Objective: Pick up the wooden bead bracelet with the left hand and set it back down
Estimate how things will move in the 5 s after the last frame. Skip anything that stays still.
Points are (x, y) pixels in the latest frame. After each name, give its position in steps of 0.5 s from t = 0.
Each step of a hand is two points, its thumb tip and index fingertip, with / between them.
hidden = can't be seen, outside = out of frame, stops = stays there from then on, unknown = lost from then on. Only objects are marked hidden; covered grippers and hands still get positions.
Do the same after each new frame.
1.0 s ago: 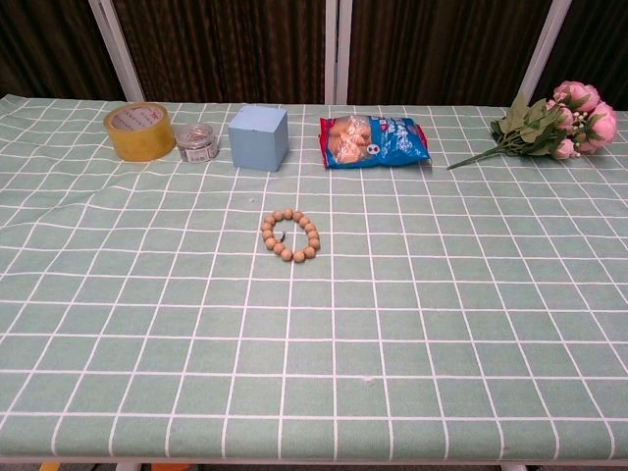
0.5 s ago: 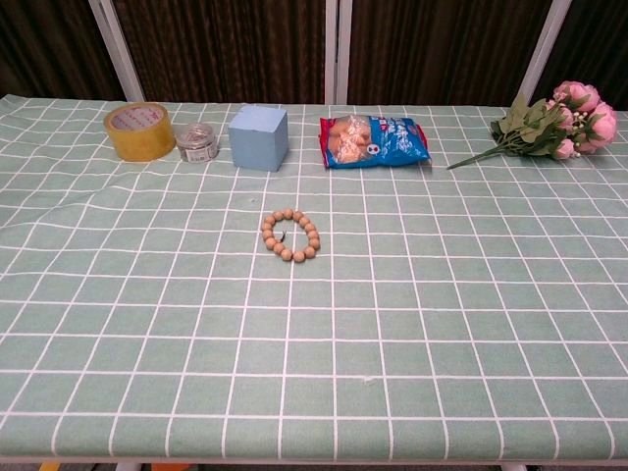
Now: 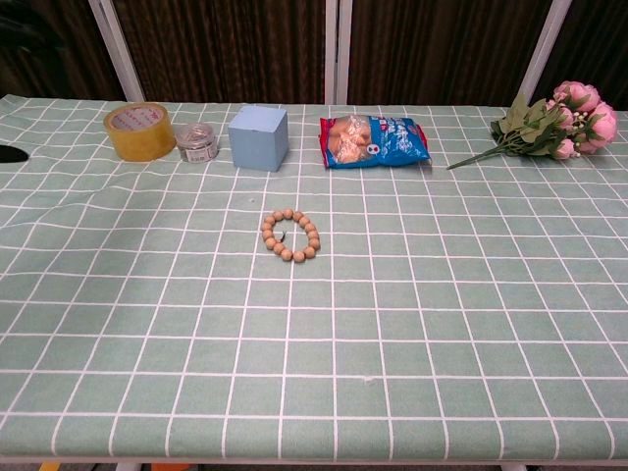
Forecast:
wooden bead bracelet: (290, 235) (290, 235) (290, 235) (290, 235) (290, 237) (288, 235) (281, 226) (269, 194) (257, 141) (232, 104) (207, 107)
black and silver robot hand: (27, 156)/(61, 86) (175, 212)/(219, 172) (234, 242)/(275, 213) (252, 250)/(287, 227) (258, 252)/(281, 236) (265, 246)/(275, 236) (270, 233)/(267, 223) (257, 189)/(257, 177) (243, 117)/(247, 123) (218, 54)/(234, 79) (204, 52)/(218, 90)

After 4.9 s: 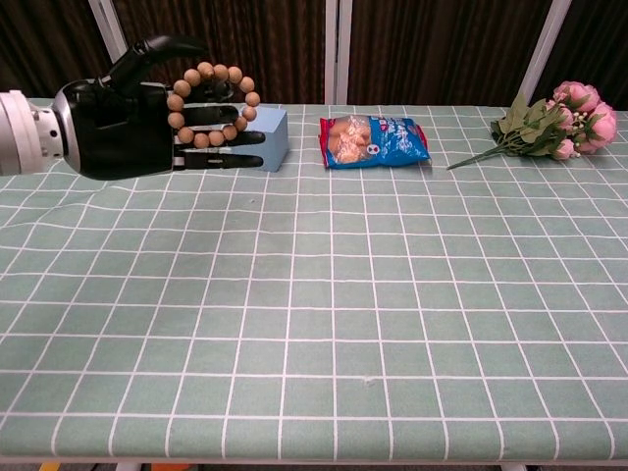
wooden bead bracelet: (213, 105) (184, 114) (179, 116) (173, 115) (173, 115) (178, 113) (193, 114) (213, 118) (217, 118) (234, 139) (245, 235)
black and silver robot hand: (206, 48)/(225, 88) (194, 68)/(189, 96) (197, 70)/(181, 99) (175, 64)/(176, 98) (176, 72)/(179, 99) (178, 76)/(188, 97) (175, 77)/(204, 94) (160, 73)/(230, 96) (161, 71)/(235, 99) (212, 157)/(240, 124) (185, 178)/(218, 132)

